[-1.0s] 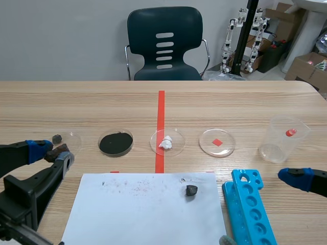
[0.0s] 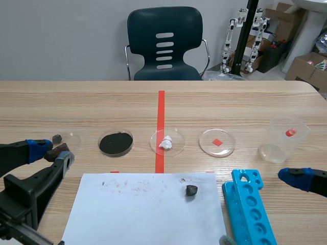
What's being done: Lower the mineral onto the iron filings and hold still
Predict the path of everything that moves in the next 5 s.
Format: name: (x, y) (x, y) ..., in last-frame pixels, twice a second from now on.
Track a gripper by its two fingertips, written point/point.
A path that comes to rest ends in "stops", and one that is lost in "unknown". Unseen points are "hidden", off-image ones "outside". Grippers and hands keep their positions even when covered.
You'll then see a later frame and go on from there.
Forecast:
reddish-brown mineral rock: (57, 153) (62, 155) hidden hidden hidden hidden hidden hidden hidden hidden (98, 122)
robot's left gripper: (51, 149)/(63, 154) (58, 155)/(69, 158) (95, 149)/(104, 151) (118, 135)/(125, 136) (116, 140)/(123, 140) (114, 142)/(121, 142) (114, 142)/(121, 142) (114, 142)/(121, 142) (114, 142)/(121, 142) (104, 101)/(113, 101) (102, 118)/(113, 123)

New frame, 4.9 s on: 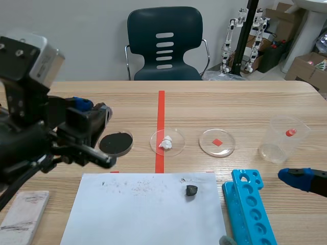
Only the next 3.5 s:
reddish-brown mineral rock: (96, 111) (106, 165) (110, 186) stops
robot's left gripper: (95, 108)/(105, 111) (105, 175)/(117, 185) (105, 178)/(116, 189) stops

